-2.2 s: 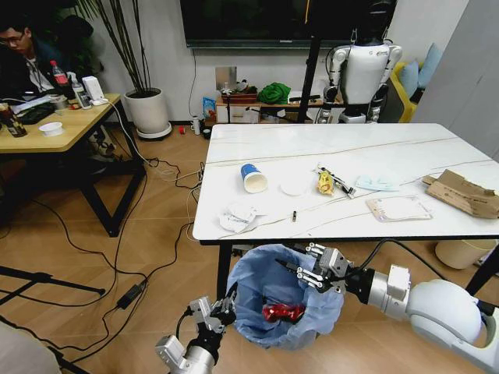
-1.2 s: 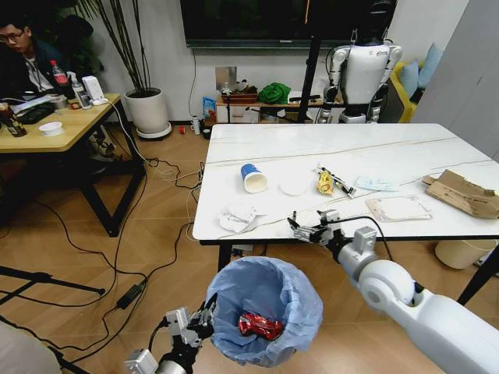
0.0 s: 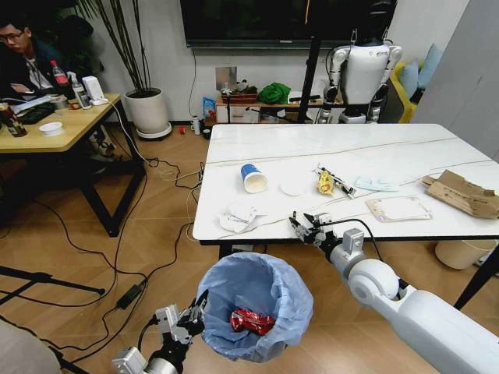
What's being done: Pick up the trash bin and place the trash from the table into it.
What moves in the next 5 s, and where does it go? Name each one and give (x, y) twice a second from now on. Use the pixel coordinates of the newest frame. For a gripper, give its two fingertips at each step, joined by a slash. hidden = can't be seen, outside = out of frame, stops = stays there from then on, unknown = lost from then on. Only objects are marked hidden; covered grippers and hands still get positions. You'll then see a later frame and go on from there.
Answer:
trash bin with blue liner: (255, 307) (258, 309) (279, 310) (293, 305) (293, 304) (286, 312) (276, 321) (264, 315) (257, 311) stops
small black battery: (295, 216) (298, 214) (287, 216) (276, 246) (268, 292) hidden hidden hidden hidden hidden hidden
robot's left gripper: (207, 293)/(207, 293) (207, 293)/(207, 293) (234, 298)/(234, 298) (247, 287)/(247, 287) (244, 289)/(244, 289) (241, 298)/(241, 298) (226, 306)/(226, 306) (216, 303)/(217, 303) (209, 300)/(210, 300) stops
robot's right gripper: (303, 217)/(292, 220) (300, 219)/(299, 219) (303, 204)/(303, 204) (276, 260)/(276, 261) (283, 259)/(279, 275) (323, 186)/(302, 207) (346, 180)/(320, 189) (331, 180)/(307, 186) (322, 174)/(299, 179) (334, 175)/(311, 179) (334, 181)/(312, 185)

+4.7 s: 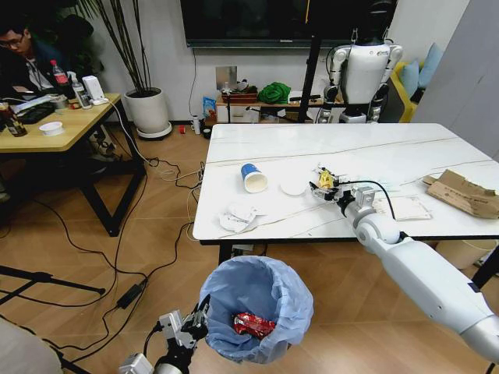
trash bin with blue liner: (256, 310) (255, 309) (254, 308) (256, 308) (262, 307) (263, 296) (257, 294) (255, 299) (249, 302) (237, 304) (227, 301)
yellow snack wrapper: (325, 183) (325, 182) (324, 180) (323, 175) (306, 172) (243, 214) (242, 273) (248, 308) (242, 317) (230, 319) (220, 316)
robot's left gripper: (209, 299)/(209, 298) (209, 298)/(209, 298) (208, 296)/(208, 296) (209, 297)/(209, 297) (216, 295)/(216, 295) (217, 287)/(217, 287) (210, 284)/(210, 284) (207, 291)/(207, 291) (203, 293)/(203, 293) (188, 295)/(188, 295) (176, 292)/(176, 292)
robot's right gripper: (334, 178)/(312, 182) (333, 182)/(311, 186) (326, 183)/(316, 185) (323, 183)/(323, 183) (301, 176)/(301, 176) (249, 236)/(249, 236) (254, 263)/(250, 276) (273, 211)/(255, 241) (292, 187)/(268, 202) (261, 189)/(238, 202) (254, 199)/(232, 212)

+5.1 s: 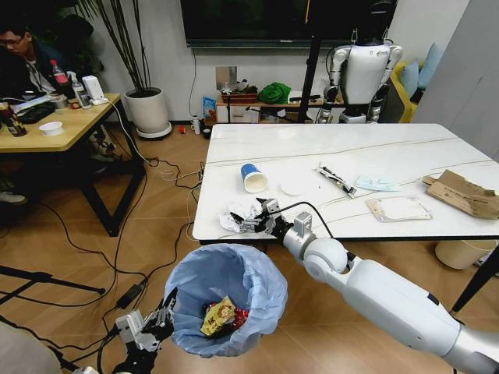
trash bin with blue liner: (225, 300) (226, 299) (238, 302) (250, 305) (257, 298) (258, 294) (252, 296) (245, 298) (228, 297) (220, 296) (218, 294)
yellow snack wrapper: (218, 316) (219, 315) (230, 318) (242, 321) (249, 314) (251, 310) (246, 311) (242, 312) (227, 311) (220, 309) (218, 307)
crumpled white paper: (240, 216) (241, 212) (248, 194) (254, 175) (250, 227) (244, 265) (235, 284) (226, 303) (211, 306) (203, 305) (201, 303)
robot's left gripper: (176, 292)/(176, 292) (177, 291)/(177, 291) (179, 291)/(179, 291) (202, 295)/(202, 295) (216, 286)/(216, 286) (213, 284)/(213, 284) (208, 287)/(208, 286) (198, 292)/(198, 292) (184, 292)/(184, 292) (164, 289)/(165, 289) (167, 289)/(167, 289)
robot's right gripper: (255, 200)/(233, 213) (252, 205)/(239, 213) (247, 208)/(245, 209) (261, 174)/(261, 174) (253, 245)/(253, 245) (256, 248)/(250, 266) (266, 225)/(250, 261) (293, 171)/(269, 182) (275, 182)/(252, 190) (263, 183)/(241, 190) (252, 179)/(230, 186)

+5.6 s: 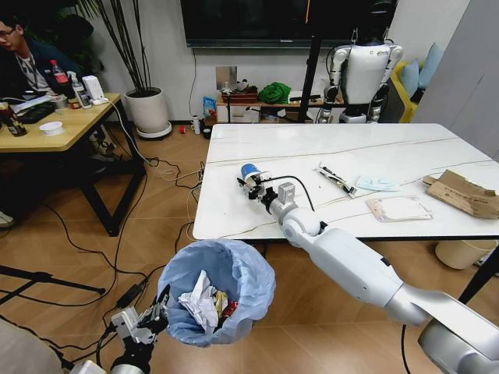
trash bin with blue liner: (217, 292) (220, 292) (232, 294) (243, 295) (242, 294) (240, 296) (238, 298) stops
yellow snack wrapper: (217, 305) (220, 305) (231, 307) (241, 308) (243, 312) hidden hidden hidden hidden hidden hidden
crumpled white paper: (200, 302) (203, 302) (215, 303) (224, 304) (224, 310) (222, 313) (220, 315) stops
blue paper cup: (253, 178) (258, 172) (255, 180) (245, 244) (231, 288) (227, 296) (227, 298) stops
robot's left gripper: (169, 289)/(169, 289) (171, 288)/(171, 288) (186, 288)/(186, 288) (196, 288)/(197, 287) (195, 287)/(195, 287) (194, 292)/(195, 291) (192, 293)/(192, 293) (188, 293)/(188, 293) stops
robot's right gripper: (250, 176)/(240, 179) (248, 177)/(248, 177) (260, 168)/(259, 169) (261, 273)/(261, 274) (264, 270)/(265, 282) (302, 163)/(288, 184) (301, 172)/(284, 188) (300, 180)/(285, 197) (295, 182)/(280, 198) (296, 184)/(280, 197) (297, 190)/(282, 203)

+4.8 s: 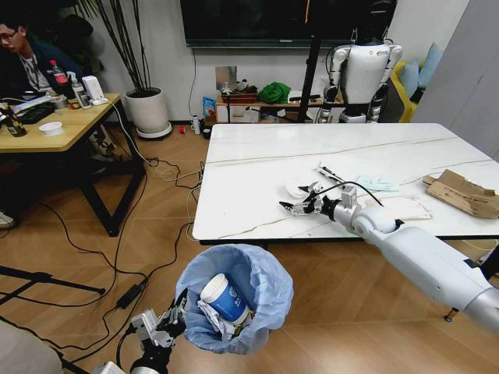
trash bin with blue liner: (234, 298) (235, 299) (236, 300) (239, 300) (240, 299) (240, 295) (245, 298) (250, 305) (248, 306) (245, 305) (244, 304)
crumpled white paper: (217, 316) (218, 316) (219, 316) (221, 317) (223, 316) (222, 313) (228, 316) (234, 323) (233, 324) (230, 322) (229, 321)
blue paper cup: (225, 299) (226, 300) (227, 300) (229, 300) (231, 300) (231, 296) (235, 299) (240, 305) (238, 306) (235, 305) (234, 305)
round white lid: (298, 187) (297, 186) (296, 186) (279, 194) (255, 216) (236, 273) (241, 300) hidden hidden hidden hidden
robot's left gripper: (186, 292)/(187, 292) (186, 292)/(186, 292) (187, 292)/(187, 292) (189, 291)/(190, 291) (191, 290)/(191, 290) (193, 289)/(193, 289) (195, 290)/(195, 290) (206, 296)/(206, 296) (200, 296)/(200, 296) stops
robot's right gripper: (297, 189)/(282, 202) (295, 190)/(283, 200) (290, 193)/(287, 195) (289, 188)/(289, 188) (244, 237)/(244, 237) (242, 282)/(242, 286) (250, 257)/(251, 285) (326, 163)/(308, 184) (346, 172)/(327, 182) (353, 181)/(334, 190) (350, 186)/(339, 191)

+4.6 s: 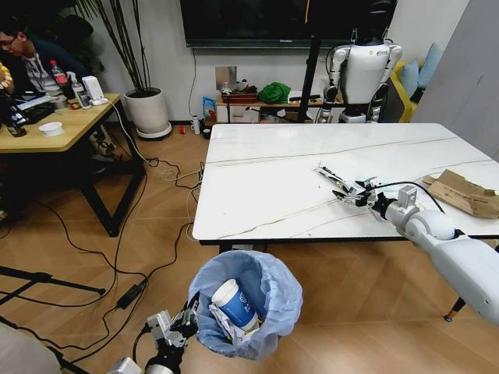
trash bin with blue liner: (245, 305) (244, 304) (245, 304) (245, 302) (244, 299) (244, 298) (243, 299) (243, 300) (236, 298) (232, 294) (232, 300)
crumpled white paper: (230, 322) (229, 321) (230, 321) (229, 319) (228, 317) (228, 316) (228, 317) (227, 318) (220, 316) (216, 312) (217, 318)
blue paper cup: (235, 305) (234, 305) (235, 305) (235, 303) (234, 300) (234, 299) (233, 300) (232, 301) (225, 298) (221, 294) (221, 300)
long black-and-white wrapper: (335, 180) (335, 180) (327, 173) (279, 198) (252, 234) (257, 260) (246, 279) (231, 296) (222, 297) (218, 293) (218, 298)
robot's left gripper: (199, 295)/(199, 295) (198, 295)/(198, 295) (198, 295)/(199, 295) (199, 294)/(199, 294) (197, 292)/(197, 291) (197, 291)/(197, 290) (197, 290)/(197, 290) (197, 293)/(197, 293) (189, 291)/(189, 291) (186, 288)/(186, 288) (186, 293)/(187, 293)
robot's right gripper: (354, 182)/(335, 191) (349, 187)/(340, 191) (343, 188)/(343, 188) (304, 183)/(304, 183) (277, 257)/(277, 258) (286, 261)/(288, 270) (285, 251)/(291, 283) (309, 177)/(295, 213) (381, 146)/(354, 156) (452, 178)/(419, 184) (431, 222)/(402, 227)

